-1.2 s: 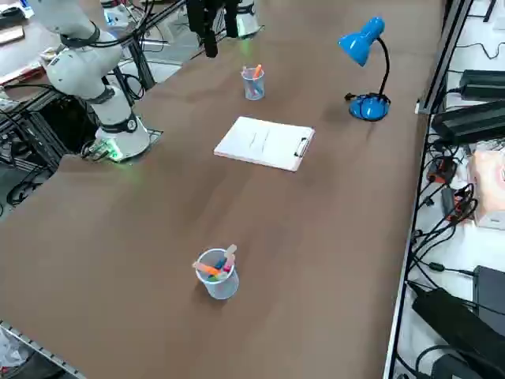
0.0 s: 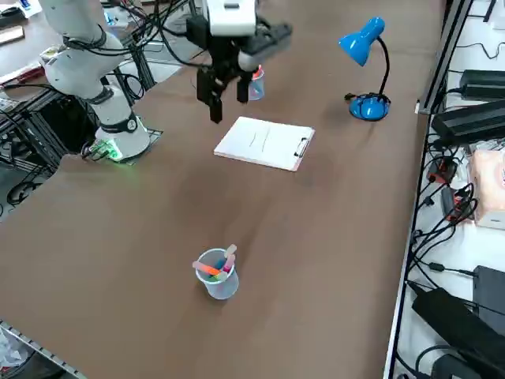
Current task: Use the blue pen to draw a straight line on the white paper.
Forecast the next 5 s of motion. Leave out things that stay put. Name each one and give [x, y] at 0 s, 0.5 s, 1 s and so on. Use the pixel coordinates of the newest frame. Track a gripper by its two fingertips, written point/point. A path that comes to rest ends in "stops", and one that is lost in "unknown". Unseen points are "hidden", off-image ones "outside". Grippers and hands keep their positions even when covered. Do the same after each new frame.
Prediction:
gripper: [216, 120]/[243, 101] [227, 187]/[259, 172] [218, 233]/[251, 219] [217, 251]/[249, 237] [214, 260]/[245, 248] [211, 263]/[240, 252] [212, 264]/[238, 254] [212, 264]/[235, 255] stops

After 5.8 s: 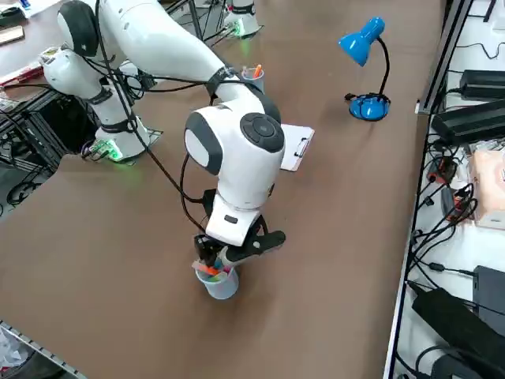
blue pen: [219, 263] [219, 262] [218, 259] [216, 252] [215, 246] [229, 191] [244, 137] [259, 128] [270, 126] [274, 120] [275, 118]
gripper: [210, 264]/[229, 256] [217, 261]/[227, 257] [217, 261]/[225, 259] [217, 261]/[225, 258] [214, 240]/[222, 237] [210, 190]/[219, 187] [247, 118]/[253, 114] [262, 110]/[266, 106] [273, 119]/[275, 115] [280, 108]/[281, 104] [279, 110]/[280, 107]

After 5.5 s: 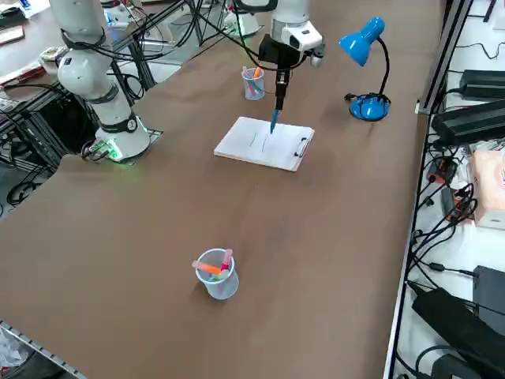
blue pen: [275, 117] [279, 122] [283, 128] [285, 132] [284, 136] [284, 135] [283, 132] [283, 126] [283, 121] [279, 114] [276, 105]
gripper: [279, 107]/[280, 104] [283, 114]/[283, 111] [287, 119]/[287, 115] [290, 125]/[290, 121] [288, 128]/[288, 125] [287, 128]/[287, 125] [288, 122]/[288, 119] [288, 116]/[288, 113] [287, 112]/[287, 109] [285, 107]/[286, 104] [279, 94]/[280, 91]

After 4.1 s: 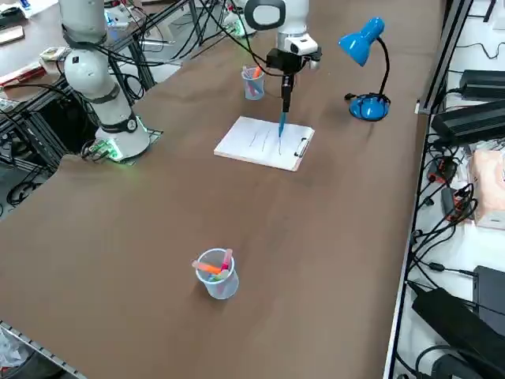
blue pen: [282, 119] [278, 112] [275, 102] [269, 99] [251, 128] [234, 158] [220, 190] [206, 224] [198, 250] [202, 253] [206, 255]
gripper: [286, 110]/[287, 108] [284, 106]/[285, 104] [279, 87]/[280, 85] [275, 82]/[277, 79] [257, 105]/[259, 101] [235, 143]/[237, 138] [211, 192]/[213, 185] [191, 227]/[194, 219] [192, 243]/[196, 235] [196, 248]/[200, 240] [199, 248]/[202, 240]

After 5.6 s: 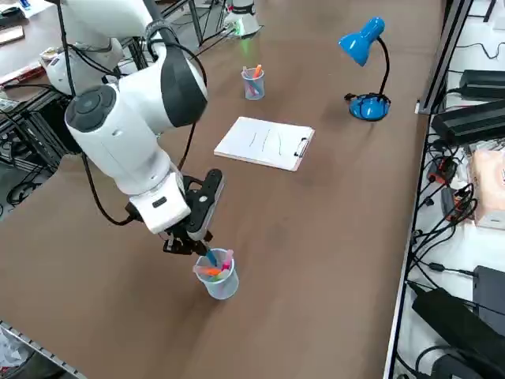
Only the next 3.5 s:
blue pen: [211, 256] [208, 261] [207, 265] stops
gripper: [203, 250]/[207, 242] [206, 257]/[215, 234] [217, 244]/[233, 207] [238, 174]/[256, 142] [248, 106]/[266, 79] [249, 78]/[268, 56] [235, 50]/[255, 32] [213, 41]/[233, 25]

